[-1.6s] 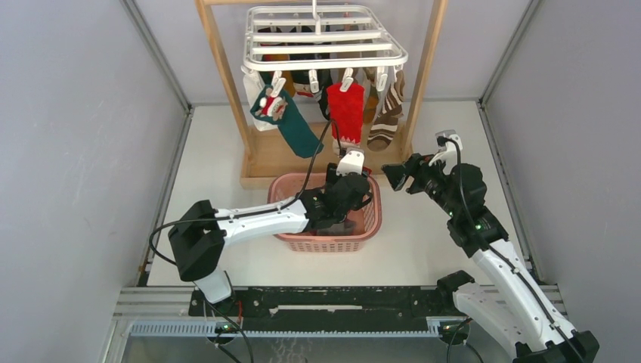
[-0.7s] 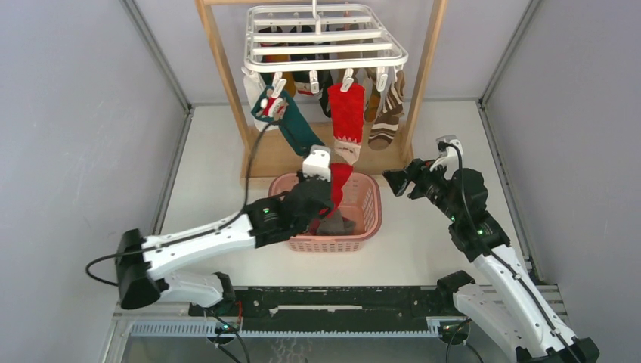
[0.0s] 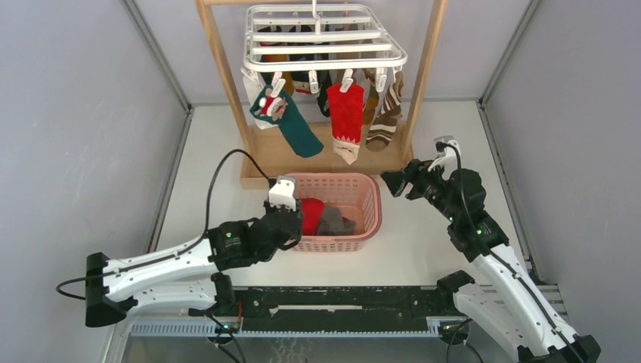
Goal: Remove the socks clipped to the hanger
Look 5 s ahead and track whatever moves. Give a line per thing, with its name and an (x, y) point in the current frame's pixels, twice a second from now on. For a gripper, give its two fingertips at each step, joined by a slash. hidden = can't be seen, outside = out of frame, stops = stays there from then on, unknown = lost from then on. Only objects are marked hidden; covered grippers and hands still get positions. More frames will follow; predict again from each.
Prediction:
white plastic clip hanger: (322, 38) (322, 38) (322, 38) (322, 38) (321, 38) (315, 40) (307, 43) stops
brown and white striped sock: (388, 115) (386, 116) (385, 115) (385, 111) (384, 108) (372, 117) (356, 131) (344, 135) (333, 135) (328, 134) (327, 132)
robot's left gripper: (294, 212)/(302, 214) (283, 211)/(312, 217) (279, 210)/(309, 217) (286, 211)/(315, 219) (287, 211)/(316, 220) (291, 204)/(320, 213) (300, 175)/(330, 183) (307, 169)/(336, 178) (311, 169)/(321, 172) (305, 164)/(310, 165) (304, 164)/(309, 165)
robot's right gripper: (382, 173)/(399, 170) (395, 146)/(414, 146) (394, 123)/(408, 123) (380, 115)/(391, 111) (377, 119)/(377, 119) (362, 137)/(362, 137) (340, 159)/(340, 159) (322, 163)/(322, 163) (315, 165)/(315, 165) (350, 156)/(359, 148) (353, 145)/(363, 139)

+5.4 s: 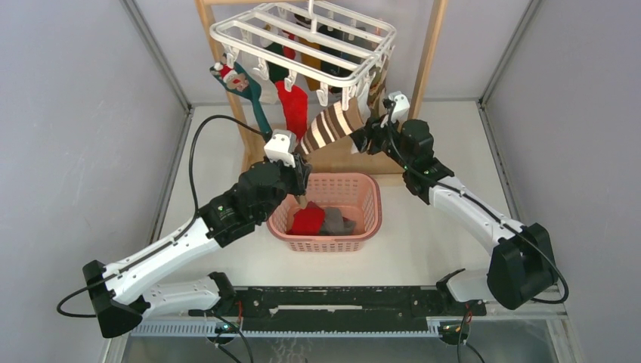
brown and white striped sock: (327, 131) (326, 131) (323, 127) (316, 120) (320, 123) (331, 132) (333, 139) (332, 141) (334, 138) (338, 134) (342, 133)
white sock: (363, 117) (366, 119) (363, 125) (352, 136) (349, 141) (352, 142) (355, 143) (358, 143) (361, 140) stops
robot's left gripper: (305, 164)/(309, 165) (302, 161)/(307, 162) (303, 157)/(307, 157) (293, 133)/(301, 132) (284, 137)/(303, 135) (286, 144)/(306, 144) (326, 127)/(347, 130) (350, 104)/(379, 104) (341, 115)/(369, 116) (322, 147)/(348, 152) (341, 171)/(365, 180)
robot's right gripper: (350, 131)/(360, 128) (361, 124)/(361, 124) (364, 138)/(364, 138) (346, 158)/(346, 158) (339, 169)/(339, 169) (351, 170)/(351, 170) (359, 168)/(359, 168) (362, 169)/(362, 169) (369, 168)/(369, 168) (364, 169)/(364, 169) (357, 165)/(357, 165)

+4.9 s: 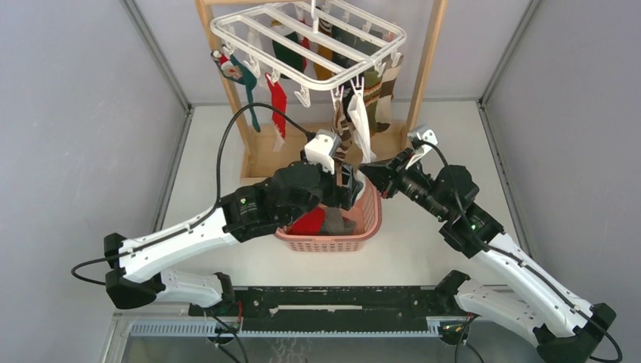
white sock: (360, 137) (357, 137) (354, 134) (351, 130) (345, 132) (336, 137) (338, 144) (349, 135) (355, 124) stops
robot's left gripper: (337, 174)/(360, 183) (351, 177)/(369, 185) (355, 177)/(355, 177) (349, 174)/(349, 174) (344, 170)/(344, 170) (322, 163)/(322, 163) (332, 174)/(332, 174) (328, 176)/(333, 178) (298, 154)/(314, 157) (262, 84)/(284, 82) (261, 65)/(282, 60)
robot's right gripper: (360, 166)/(360, 166) (355, 165)/(355, 165) (359, 161)/(363, 160) (371, 114)/(386, 111) (367, 90)/(378, 88) (394, 85)/(402, 85) (369, 93)/(373, 92) (370, 87)/(381, 77) (394, 70)/(408, 68) (397, 80)/(408, 83) (398, 83)/(409, 86)

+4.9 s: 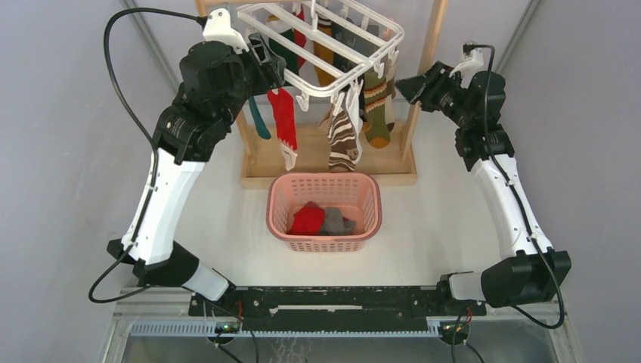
white plastic clip hanger: (309, 42) (310, 43) (312, 42) (312, 42) (316, 41) (323, 39) (323, 36) (318, 33) (311, 35) (304, 37) (304, 36)
brown and white striped sock: (342, 137) (333, 141) (336, 142) (329, 143) (328, 142) (315, 137) (290, 133) (276, 130) (271, 123) (268, 120) (280, 126)
white sock: (355, 124) (347, 124) (351, 125) (347, 127) (346, 127) (338, 128) (320, 130) (309, 130) (303, 124) (304, 126) (313, 126)
robot's left gripper: (261, 65)/(282, 60) (261, 66)/(280, 62) (263, 71)/(280, 67) (262, 73)/(279, 69) (258, 76)/(274, 71) (253, 74)/(269, 70) (236, 73)/(253, 68) (237, 115)/(253, 111) (266, 135)/(282, 133) (270, 130)/(286, 127) (269, 129)/(285, 127)
robot's right gripper: (398, 82)/(409, 85) (405, 77)/(415, 81) (390, 61)/(395, 71) (379, 39)/(383, 48) (381, 37)/(381, 39) (381, 44)/(382, 46) (364, 57)/(366, 59) (345, 70)/(346, 72) (343, 73)/(347, 77) (349, 93)/(355, 96) (321, 128)/(330, 127)

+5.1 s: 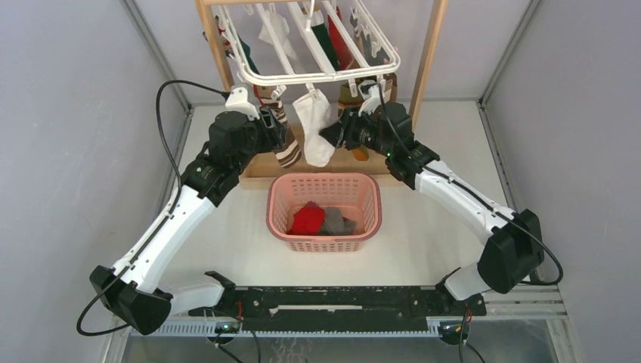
white sock: (314, 126) (315, 129) (313, 128) (312, 131) (314, 136) (322, 141) (322, 145) stops
robot's left gripper: (269, 129)/(285, 127) (271, 130)/(287, 128) (275, 132)/(291, 130) (279, 131)/(295, 130) (280, 114)/(295, 116) (279, 110)/(296, 112) (295, 105)/(310, 103) (294, 92)/(307, 88) (303, 90)/(313, 87) (307, 87)/(313, 86) (309, 88)/(313, 87)
robot's right gripper: (322, 131)/(331, 130) (325, 129)/(339, 124) (311, 141)/(322, 132) (310, 144)/(310, 144) (315, 148)/(315, 148) (323, 158)/(323, 158) (320, 162)/(320, 162) (318, 165)/(318, 165) stops

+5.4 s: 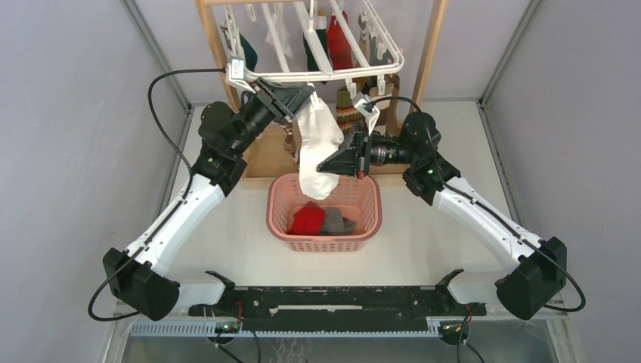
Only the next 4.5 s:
brown and white striped sock: (283, 126) (283, 127) (282, 127) (274, 128) (267, 128) (259, 119) (255, 115) stops
white sock: (319, 147) (321, 164) (325, 187) (331, 197) (337, 208) (344, 211) stops
robot's left gripper: (309, 88)/(312, 88) (309, 88)/(311, 88) (308, 88)/(310, 88) (306, 90)/(312, 89) (302, 99)/(311, 97) (293, 114)/(305, 111) (282, 131)/(298, 129) (268, 140)/(288, 141) (264, 144)/(285, 144) (246, 155)/(268, 154)
robot's right gripper: (316, 167)/(316, 167) (317, 171)/(317, 171) (321, 184)/(321, 184) (323, 198)/(323, 198) (324, 205)/(330, 200) (328, 217)/(345, 204) (331, 216)/(353, 199) (329, 209)/(349, 192) (356, 169)/(375, 160) (368, 148)/(385, 144)

